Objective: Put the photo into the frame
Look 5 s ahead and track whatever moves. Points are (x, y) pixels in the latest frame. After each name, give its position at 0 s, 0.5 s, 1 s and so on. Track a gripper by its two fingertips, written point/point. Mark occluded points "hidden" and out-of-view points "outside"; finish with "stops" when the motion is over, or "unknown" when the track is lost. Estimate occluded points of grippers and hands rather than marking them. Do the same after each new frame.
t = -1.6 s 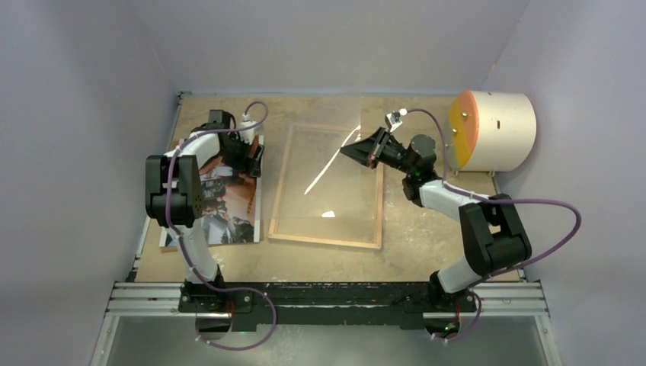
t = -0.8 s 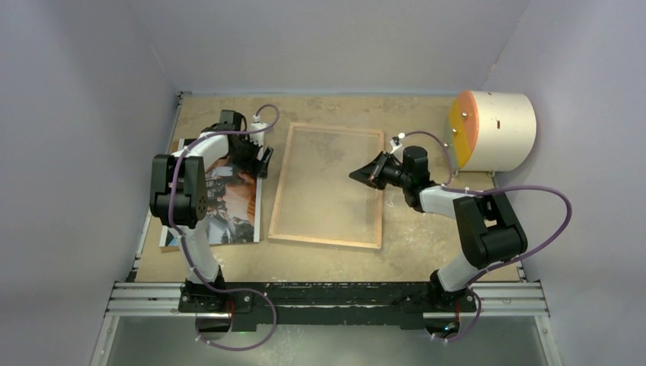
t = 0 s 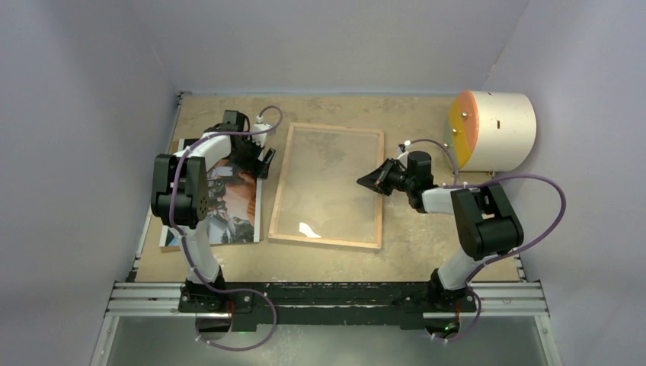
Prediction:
robot's right gripper: (358, 180)/(358, 180) (359, 184)/(359, 184) (359, 183)/(359, 183) (360, 182)/(360, 182) (362, 182)/(362, 182) (362, 179)/(362, 179) (359, 172)/(359, 172) (359, 172)/(359, 172) (355, 177)/(360, 180) (353, 171)/(372, 178) (357, 173)/(377, 179)

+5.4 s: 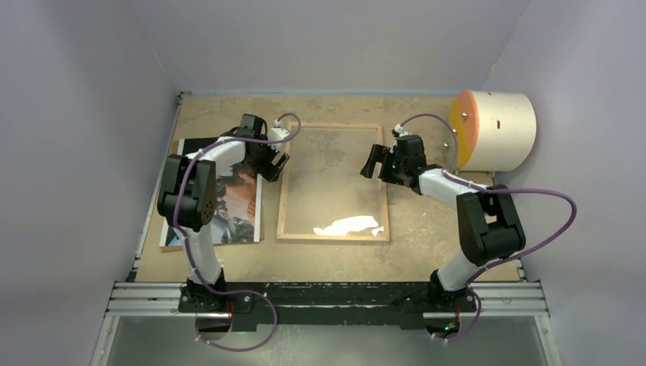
robot's left gripper: (261, 166)/(278, 180) (261, 166)/(278, 180) (261, 166)/(278, 180) (263, 167)/(280, 181) (265, 161)/(283, 174) (155, 151)/(183, 159) (156, 170)/(182, 178) stops
robot's right gripper: (362, 172)/(385, 177) (359, 176)/(379, 180) (357, 177)/(376, 181) (344, 158)/(366, 161) (315, 159)/(338, 159) (256, 176)/(277, 173) (254, 173)/(275, 173) (246, 161)/(263, 165) (247, 160)/(260, 167) (241, 150)/(252, 158) (239, 152)/(248, 161)

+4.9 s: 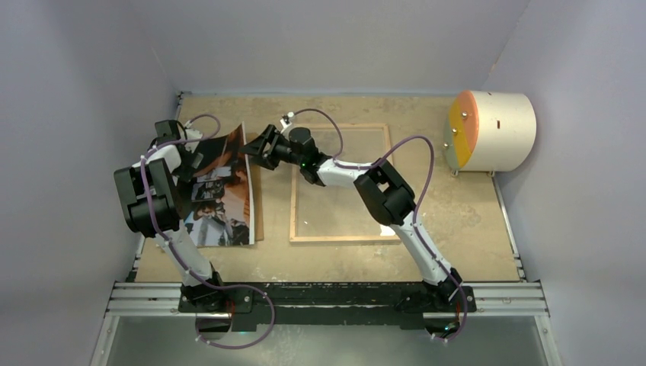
printed photo: (212, 189) (215, 191) (212, 186) (280, 119) (350, 105) (380, 152) (372, 180) (359, 183) (352, 180) (353, 182) (349, 184)
robot's left gripper: (161, 168)/(184, 179) (161, 168)/(184, 179) (163, 167)/(188, 180) (162, 147)/(190, 158) (171, 154)/(199, 164) (177, 154)/(204, 165) stops
robot's right gripper: (240, 151)/(248, 160) (244, 166)/(253, 173) (243, 161)/(243, 161) (275, 123)/(275, 123) (405, 73)/(405, 73) (376, 116)/(376, 116) (336, 157)/(336, 157) (327, 150)/(327, 150) (328, 143)/(328, 143) (323, 151)/(323, 151) (313, 158)/(319, 158)

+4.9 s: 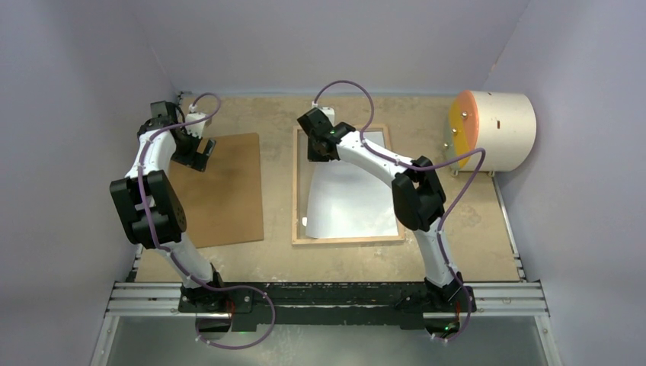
brown backing board: (216, 191) (216, 191) (216, 191) (216, 191) (221, 190) (230, 189) (233, 187) (231, 182) (230, 179) (231, 170) (242, 151)
robot's left gripper: (178, 158)/(204, 169) (180, 160)/(205, 172) (153, 160)/(180, 171) (131, 185)/(159, 196) (139, 184)/(166, 193) (160, 178)/(186, 189) (164, 178)/(188, 190) (166, 178)/(189, 190) (179, 174)/(201, 186) (198, 156)/(218, 176) (216, 160)/(225, 194)
robot's right gripper: (316, 158)/(318, 158) (300, 158)/(327, 159) (261, 160)/(288, 160) (253, 185)/(278, 185) (254, 184)/(278, 186) (256, 175)/(279, 182) (262, 169)/(277, 181) (253, 152)/(263, 163) (251, 166)/(257, 171) (257, 161)/(257, 161) (263, 145)/(263, 145)

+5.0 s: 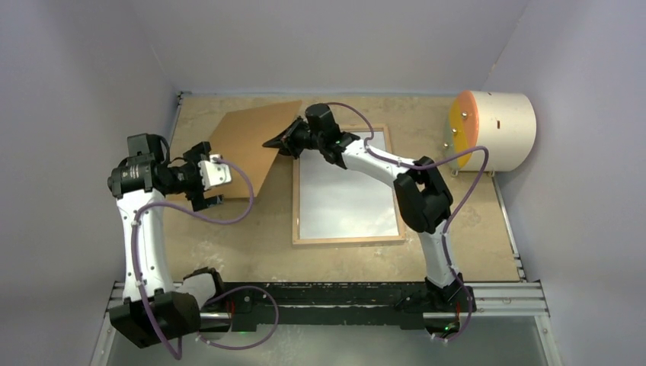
brown backing board: (243, 150) (231, 141) (234, 149) (245, 133) (252, 151) (251, 151) (248, 133) (297, 118) (337, 155) (359, 165) (358, 166)
robot's left gripper: (216, 161)/(224, 195) (212, 166)/(219, 197) (209, 159)/(210, 161) (208, 144)/(209, 146) (219, 156)/(220, 158) (222, 156)/(222, 158) (197, 96)/(219, 128) (162, 61)/(199, 81) (194, 117)/(220, 131) (234, 147)/(252, 161) (253, 156)/(269, 170)
robot's right gripper: (264, 145)/(264, 145) (258, 141)/(258, 141) (250, 140)/(257, 155) (293, 129)/(313, 130) (294, 158)/(301, 128) (280, 165)/(280, 147) (271, 136)/(271, 136) (315, 95)/(315, 95) (364, 126)/(364, 127) (389, 143)/(389, 143) (386, 145)/(386, 145)

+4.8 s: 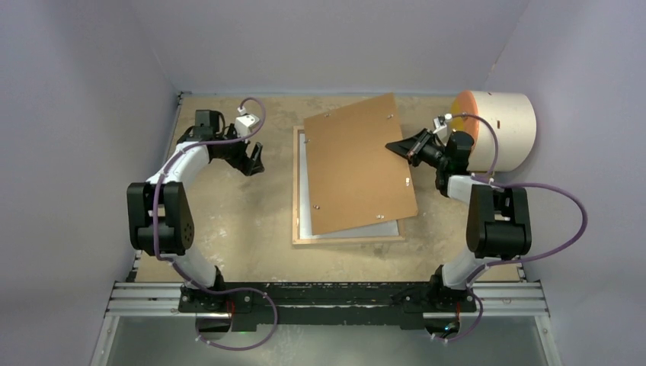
wooden picture frame: (345, 184) (345, 184) (345, 184) (345, 184) (345, 184) (345, 184) (345, 184) (345, 184) (345, 184) (341, 184) (331, 185)
printed photo: (346, 185) (346, 185) (346, 185) (346, 185) (346, 185) (346, 185) (346, 185) (346, 185) (346, 185) (341, 184) (331, 185)
brown backing board: (358, 166) (357, 167) (353, 170) (349, 175) (348, 177) (348, 178) (348, 180) (350, 179) (350, 178) (342, 178) (331, 180)
robot's left gripper: (247, 155)/(264, 169) (259, 158)/(274, 172) (259, 160)/(275, 174) (261, 160)/(275, 175) (260, 163)/(274, 178) (259, 164)/(274, 179) (259, 165)/(273, 180) (260, 165)/(274, 181) (260, 166)/(274, 182) (260, 167)/(274, 182) (256, 171)/(270, 187)
robot's right gripper: (387, 144)/(387, 145) (385, 147)/(385, 147) (380, 151)/(380, 151) (376, 154)/(376, 155) (377, 156)/(377, 157) (377, 159)/(377, 159) (379, 162)/(379, 162) (379, 161)/(379, 161) (380, 158)/(380, 158) (372, 160)/(372, 160) (358, 163)/(358, 164)

